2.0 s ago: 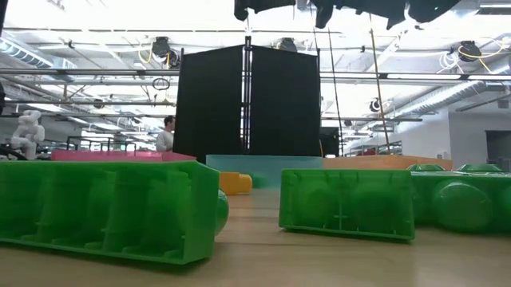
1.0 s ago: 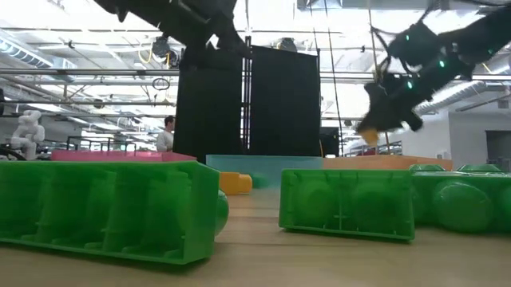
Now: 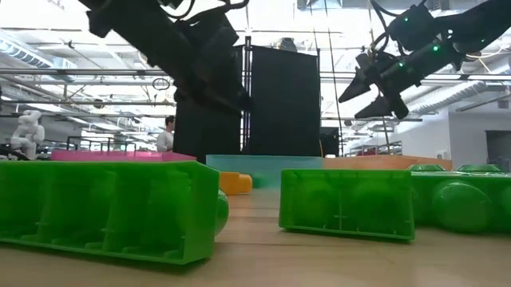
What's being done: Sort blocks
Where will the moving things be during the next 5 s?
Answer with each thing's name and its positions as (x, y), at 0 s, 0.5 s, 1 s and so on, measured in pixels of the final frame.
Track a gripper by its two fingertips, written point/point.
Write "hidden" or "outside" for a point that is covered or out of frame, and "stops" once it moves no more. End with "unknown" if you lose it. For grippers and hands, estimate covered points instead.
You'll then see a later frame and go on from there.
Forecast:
robot's left gripper: (242, 102)/(256, 94) (232, 142)/(245, 142) (211, 164)/(223, 165) (218, 157)/(232, 153) (222, 152)/(239, 146) (221, 156)/(239, 146) (211, 167)/(230, 158) (200, 175)/(219, 171) (202, 174)/(221, 170) (204, 174)/(222, 170) (216, 169)/(232, 163)
robot's right gripper: (339, 102)/(354, 117) (338, 101)/(353, 117) (340, 103)/(355, 119) (340, 103)/(355, 120) (340, 103)/(355, 120) (320, 96)/(325, 115) (294, 117)/(300, 135) (271, 124)/(274, 138) (244, 152)/(245, 160) (241, 172)/(239, 176) (241, 176)/(238, 175)

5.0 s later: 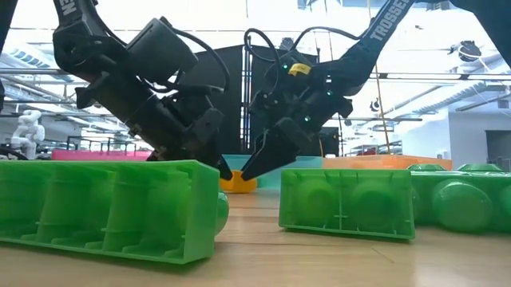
small orange block: (238, 182) (241, 182) (244, 183) (244, 183) (266, 167) (315, 144) hidden hidden hidden hidden hidden
robot's left gripper: (216, 169)/(232, 163) (230, 182)/(246, 174) (239, 179)/(256, 172) (239, 179)/(256, 173) (240, 176)/(257, 165) (241, 176)/(257, 165) (240, 176)/(257, 165) (268, 148)/(284, 132) (304, 120)/(316, 115) (329, 146)/(344, 142) (289, 164)/(304, 163)
robot's right gripper: (241, 176)/(238, 175) (243, 178)/(240, 177) (248, 201)/(246, 200) (246, 197)/(246, 197) (262, 172)/(263, 171) (310, 134)/(311, 134) (368, 156)/(370, 155) (364, 146)/(373, 144) (365, 98)/(375, 103) (367, 101)/(377, 105) (365, 95)/(370, 103)

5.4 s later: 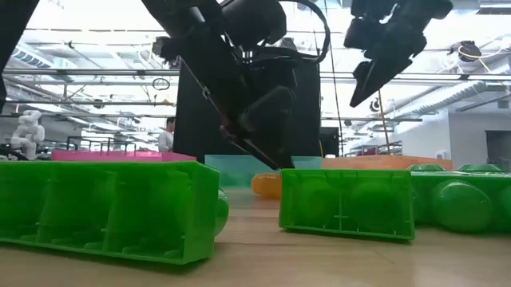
long orange block: (277, 186) (275, 186) (275, 186) (275, 186) (275, 186) (273, 186) (272, 186) (278, 186) (292, 186) stops
robot's left gripper: (277, 152)/(291, 152) (259, 120)/(275, 112) (252, 131)/(276, 115) (281, 111)/(267, 115) (283, 137)/(262, 147) (277, 149)/(255, 160) (244, 173)/(233, 180) (288, 160)/(287, 156) (295, 152)/(302, 149) (264, 163)/(284, 161) (263, 166)/(285, 158)
robot's right gripper: (362, 97)/(352, 107) (347, 112)/(336, 121) (342, 111)/(333, 120) (352, 116)/(340, 124) (350, 115)/(340, 124) (349, 114)/(339, 123) (346, 113)/(337, 122) (349, 107)/(336, 119) (337, 95)/(327, 112) (337, 100)/(328, 116) (304, 114)/(308, 120)

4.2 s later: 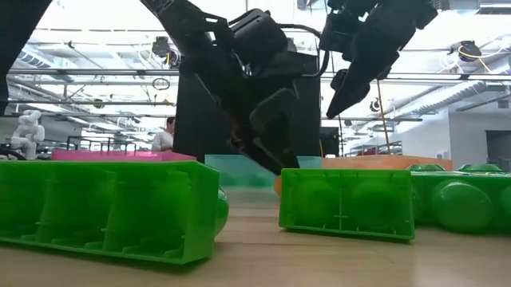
long orange block: (297, 186) (294, 185) (292, 184) (292, 184) (291, 184) (288, 183) (287, 183) (287, 183) (289, 183) (288, 183) (282, 184)
robot's left gripper: (282, 163)/(295, 158) (257, 167)/(279, 162) (264, 164)/(286, 155) (275, 157)/(296, 145) (267, 162)/(288, 152) (264, 163)/(285, 154) (260, 123)/(275, 118) (287, 139)/(290, 145) (283, 160)/(285, 166) (280, 165)/(280, 161) (275, 140)/(275, 134)
robot's right gripper: (339, 98)/(329, 116) (322, 107)/(324, 115) (312, 133)/(318, 134) (303, 165)/(312, 164) (295, 176)/(307, 175) (295, 177)/(307, 177) (299, 180)/(310, 180) (312, 143)/(314, 157) (326, 93)/(327, 112) (333, 98)/(332, 117) (345, 89)/(342, 108)

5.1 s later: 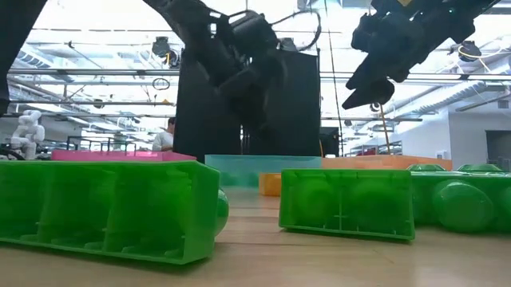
long orange block: (280, 184) (280, 184) (280, 184) (280, 184) (296, 135) (316, 73) (329, 38) (332, 33) (334, 30) (333, 34) (333, 36)
robot's left gripper: (277, 136)/(276, 128) (281, 135)/(292, 133) (274, 174)/(292, 183) (267, 193)/(280, 199) (281, 158)/(296, 158) (318, 59)/(334, 42) (330, 33)/(345, 10) (332, 30)/(347, 7) stops
robot's right gripper: (346, 87)/(343, 107) (351, 91)/(349, 111) (360, 100)/(356, 118) (365, 105)/(361, 122) (363, 85)/(356, 103) (356, 4)/(348, 30) outside/(338, 13) outside/(337, 2) (340, 3)/(330, 29) (342, 11)/(330, 36) (337, 18)/(328, 35)

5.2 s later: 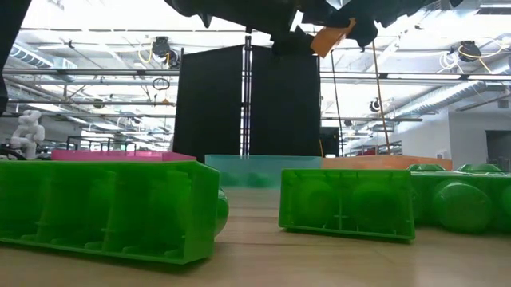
long orange block: (333, 37) (335, 40) (341, 54) (362, 96) (381, 140) hidden hidden hidden hidden hidden hidden
robot's left gripper: (334, 29)/(348, 4) (333, 36)/(348, 5) (292, 61)/(309, 36) (255, 85)/(268, 68) (235, 60)/(247, 41) (212, 67)/(224, 46) (211, 66)/(222, 47) (251, 76)/(263, 51) (338, 109)/(357, 90) (355, 157)/(382, 152) (339, 177)/(366, 180)
robot's right gripper: (337, 19)/(328, 36) (338, 21)/(329, 38) (339, 26)/(332, 40) (357, 91)/(359, 94) (376, 139)/(390, 141) (361, 130)/(378, 135) (348, 89)/(344, 105) (355, 98)/(346, 115) (383, 45)/(377, 74) (390, 43)/(383, 73) (390, 44)/(383, 73)

